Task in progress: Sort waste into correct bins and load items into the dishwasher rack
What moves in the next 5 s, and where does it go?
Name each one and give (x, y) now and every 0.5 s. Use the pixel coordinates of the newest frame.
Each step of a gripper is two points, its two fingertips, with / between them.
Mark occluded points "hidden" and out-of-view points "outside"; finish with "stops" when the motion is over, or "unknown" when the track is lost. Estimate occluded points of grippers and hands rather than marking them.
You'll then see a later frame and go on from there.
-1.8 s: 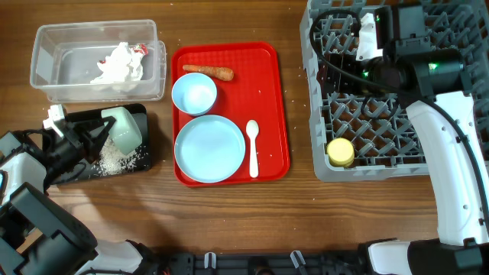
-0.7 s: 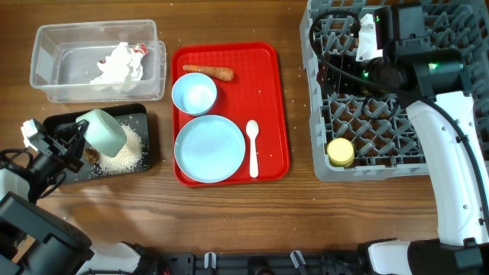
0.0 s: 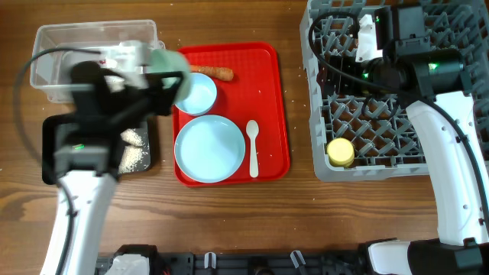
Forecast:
green bowl: (168, 74) (235, 84) (253, 89) (259, 95) (258, 92) (258, 93) (257, 97) (255, 100) hidden hidden (363, 17)
robot's left gripper: (180, 74)/(180, 74) (270, 96)/(270, 96) (256, 92)/(271, 102) (216, 101)/(242, 108) (182, 153)/(212, 145) (136, 147)/(167, 127) (133, 148)/(167, 126) (130, 148)/(164, 126) stops
robot's right gripper: (319, 78)/(355, 81) (319, 81)/(355, 82) (319, 81)/(355, 82) (315, 81)/(350, 83) (257, 110)/(290, 106) (230, 121)/(257, 121) (271, 101)/(287, 104) (275, 106)/(278, 107) (298, 86)/(299, 86) outside (371, 3)/(371, 3)

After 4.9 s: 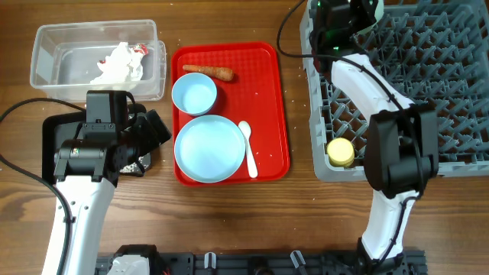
green bowl: (367, 14) (348, 32) (330, 51) stops
light blue bowl: (194, 94) (194, 94) (194, 94) (194, 94) (196, 95) (199, 95) (320, 93) (374, 63) (359, 72) (342, 105) (341, 106)
robot's right gripper: (375, 0)/(375, 0) (352, 14)/(355, 13) (297, 34)/(326, 13) (203, 90)/(231, 88) (214, 100)/(223, 101) (220, 98)/(220, 98) (357, 78)/(357, 78) (386, 64)/(386, 64) (363, 69)/(363, 69) (312, 105)/(342, 88) (230, 96)/(256, 91)

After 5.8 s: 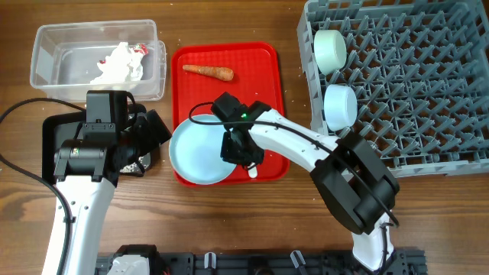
light blue plate: (204, 149) (221, 102) hidden hidden hidden (374, 35) stops
white spoon: (248, 148) (247, 149) (247, 149) (247, 149) (247, 149) (247, 149) (246, 149) (242, 145) (232, 133) (233, 135) (294, 109)
robot's right gripper: (235, 161)/(237, 161) (250, 126)/(251, 127) (429, 22)/(429, 22) (416, 17)/(416, 17) (385, 24)/(418, 23) (260, 91)/(290, 86) (231, 144)/(255, 146) (233, 131)/(240, 132) (234, 129)/(235, 130) (235, 131)/(236, 131) (261, 105)/(263, 105)

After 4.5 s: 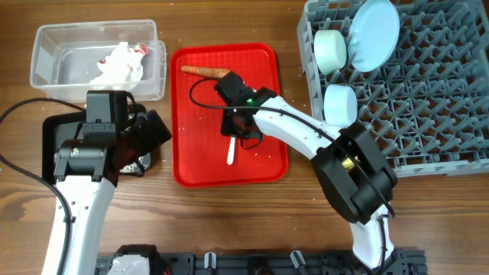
white spoon: (233, 135) (294, 109) (355, 107) (369, 115) (364, 115) stops
carrot: (207, 73) (207, 73) (207, 73) (207, 73) (207, 73) (207, 73) (207, 74) (208, 76) (190, 76) (116, 96) (84, 123)
robot's left gripper: (127, 148)/(162, 126) (127, 148)/(162, 126) (127, 148)/(162, 126) (127, 148)/(162, 126) (127, 134)/(161, 112) (193, 53)/(220, 31) (207, 70)/(218, 54) (213, 79)/(214, 77) (210, 90)/(212, 89) (90, 88)/(92, 85) (92, 131)/(93, 128)
robot's right gripper: (235, 131)/(236, 131) (261, 105)/(263, 105) (386, 82)/(388, 82) (357, 90)/(390, 88) (316, 66)/(354, 68) (395, 71)/(434, 88) (390, 81)/(430, 99) stops

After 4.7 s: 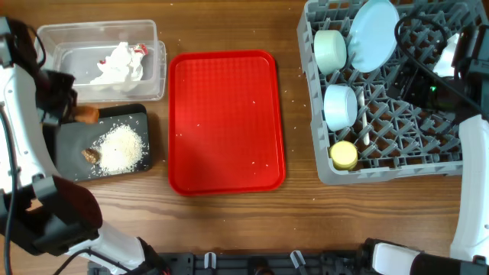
carrot: (73, 112) (91, 130) (101, 141) stops
robot's left gripper: (73, 114)/(74, 111) (104, 144)/(104, 138) (97, 143)/(102, 116) (86, 139)/(92, 100) (86, 139)/(92, 100) (86, 139)/(92, 100) (86, 139)/(92, 100) (76, 137)/(83, 97) (91, 154)/(109, 125) (110, 145)/(148, 136) (123, 148)/(161, 143)
robot's right gripper: (391, 84)/(432, 101) (389, 87)/(429, 104) (404, 82)/(450, 98) (422, 165)/(482, 180) (427, 145)/(487, 159) (354, 135)/(396, 133) (351, 139)/(386, 140) stops

